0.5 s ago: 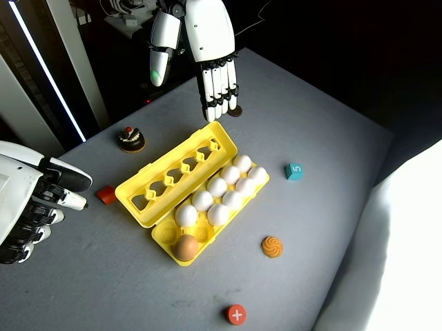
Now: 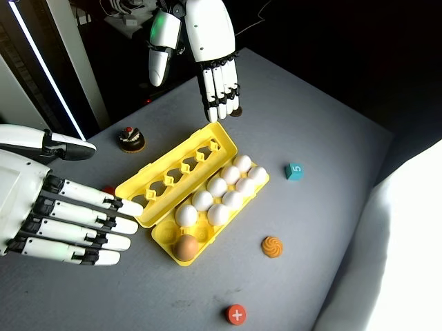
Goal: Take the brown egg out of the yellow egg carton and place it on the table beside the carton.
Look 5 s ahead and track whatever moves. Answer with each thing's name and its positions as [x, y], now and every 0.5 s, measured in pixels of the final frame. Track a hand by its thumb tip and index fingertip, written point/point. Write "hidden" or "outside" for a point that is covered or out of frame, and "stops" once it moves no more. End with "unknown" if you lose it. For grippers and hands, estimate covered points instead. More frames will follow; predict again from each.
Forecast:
left robot hand: [95, 150]/[142, 210] [112, 169]/[164, 226] [129, 188]/[186, 243] [146, 207]/[205, 256] [161, 230]/[209, 253] [164, 240]/[208, 249] [170, 245]/[207, 246] [174, 247]/[208, 245] [176, 247]/[209, 244] [175, 258]/[211, 258] [167, 266]/[202, 266]

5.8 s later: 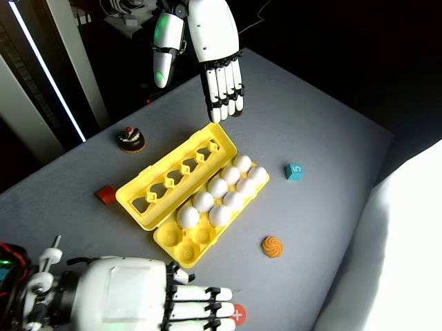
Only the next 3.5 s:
brown egg: hidden hidden [147, 291] [154, 293] [166, 296] [171, 297] [168, 298] [166, 298]
left robot hand: [153, 278]/[189, 279] [140, 285]/[178, 290] [131, 290]/[170, 298] [131, 281]/[175, 298] [98, 261]/[144, 291] [65, 243]/[100, 276] [46, 229]/[63, 258] [30, 218]/[34, 244]

